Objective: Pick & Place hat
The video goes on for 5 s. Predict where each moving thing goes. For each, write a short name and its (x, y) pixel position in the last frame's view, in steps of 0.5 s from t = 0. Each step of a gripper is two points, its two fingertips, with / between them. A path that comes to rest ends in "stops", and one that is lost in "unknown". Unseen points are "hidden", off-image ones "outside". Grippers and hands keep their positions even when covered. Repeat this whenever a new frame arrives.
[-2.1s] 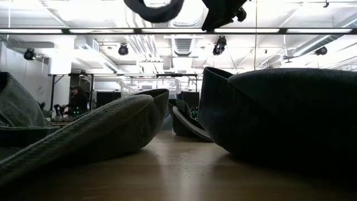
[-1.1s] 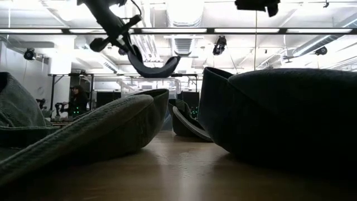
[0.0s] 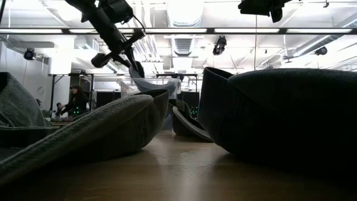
dark blue cap: (154, 85) (154, 86) (153, 90) (149, 104) stops
robot's left gripper: (135, 69)/(136, 68) (135, 69)/(136, 68) (134, 69)/(135, 69) (131, 70)/(137, 66) (131, 52)/(137, 47) (136, 25)/(141, 17) (133, 26)/(137, 17) (132, 37)/(136, 30) (131, 43)/(134, 36) stops
robot's right gripper: (238, 8)/(239, 12) (238, 8)/(239, 12) (238, 8)/(239, 12) (238, 8)/(239, 12) (238, 8)/(240, 12) (237, 4)/(238, 8) outside/(263, 7) outside/(333, 9) outside outside outside

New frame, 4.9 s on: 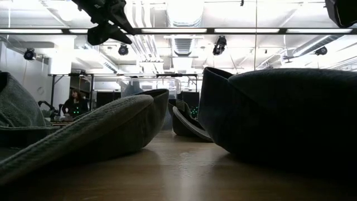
charcoal cap: (286, 117) (286, 117) (286, 117) (286, 117) (267, 48) (251, 9) (231, 6) (214, 10) (206, 11) (199, 11) (189, 9)
robot's left gripper: (130, 41)/(133, 34) (130, 41)/(133, 34) (130, 41)/(133, 34) (130, 41)/(133, 34) (130, 41)/(133, 34) (133, 37)/(136, 30) (152, 5)/outside (167, 5)/outside (172, 10)/(174, 4) (172, 8)/(175, 1) (172, 11)/(175, 5)
robot's right gripper: outside outside outside outside outside outside outside outside outside outside/(219, 0) outside

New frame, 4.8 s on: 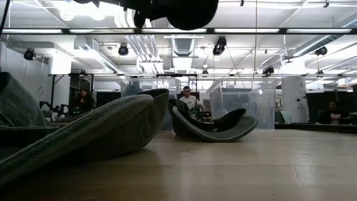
charcoal cap: (191, 9) (186, 9) (174, 27) (163, 44) (153, 59) (154, 66) (159, 73) (160, 76) (160, 78) (160, 81) (159, 85)
robot's left gripper: (173, 12)/(176, 6) (173, 7)/(174, 6) (168, 11)/(168, 11) (148, 42)/(148, 42) (140, 55)/(140, 55) (138, 60)/(138, 60) (142, 70)/(143, 70) (144, 74)/(145, 74) (144, 72)/(145, 72) (143, 73)/(145, 72) (139, 71)/(146, 67)
robot's right gripper: outside outside outside (208, 2)/(216, 3) (210, 4)/(216, 5) stops

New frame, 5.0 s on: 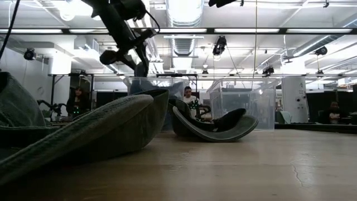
charcoal cap: (159, 85) (160, 84) (159, 88) (156, 98) stops
robot's left gripper: (139, 71)/(146, 67) (141, 48)/(147, 44) (134, 68)/(141, 67) (136, 87)/(143, 86) (140, 51)/(146, 48) (139, 7)/outside (135, 19)/(140, 11) (138, 20)/(143, 12) (140, 18)/(145, 9) (141, 17)/(146, 8) (142, 15)/(147, 7)
robot's right gripper: (211, 6)/(217, 7) (211, 6)/(217, 7) (211, 7)/(217, 7) (211, 7)/(217, 8) (210, 7)/(216, 8) (231, 34)/(236, 37) (246, 59)/(254, 64) (249, 92)/(264, 100) (249, 113)/(264, 120) (241, 113)/(255, 121) (240, 117)/(253, 126)

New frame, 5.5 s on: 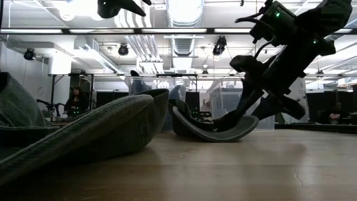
grey cap: (210, 122) (205, 124) (224, 56) (240, 24) (245, 28) (242, 44) (236, 64) (236, 80) (237, 90) (242, 105) (243, 111)
robot's left gripper: (143, 15)/(148, 6) (144, 14)/(149, 5) (144, 14)/(149, 5) (146, 12)/(150, 3) (161, 0)/outside outside (145, 1)/outside (143, 1)/outside stops
robot's right gripper: (237, 117)/(246, 124) (227, 124)/(227, 124) (239, 41)/(239, 42) (263, 10)/(263, 11) (263, 20)/(263, 20) (252, 37)/(252, 37) (251, 64)/(251, 64) (252, 75)/(252, 75) (250, 73)/(252, 74) (254, 70)/(259, 72) (254, 51)/(257, 52)

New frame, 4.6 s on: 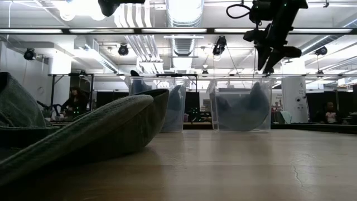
green denim cap: (75, 127) (75, 127) (75, 127) (75, 127) (75, 127) (75, 127) (75, 127) (76, 127) (79, 129) (96, 127) (139, 92)
robot's left gripper: (143, 1)/outside outside (139, 9)/outside (89, 44)/(95, 29) (28, 38)/(46, 28) outside/(8, 24) outside/(12, 47) outside outside (25, 109)/(27, 109) (118, 65)/(118, 65)
robot's right gripper: (258, 70)/(263, 71) (254, 44)/(257, 46) (278, 16)/(280, 20) (280, 16)/(282, 19) (280, 15)/(281, 19) (274, 9)/(275, 12) stops

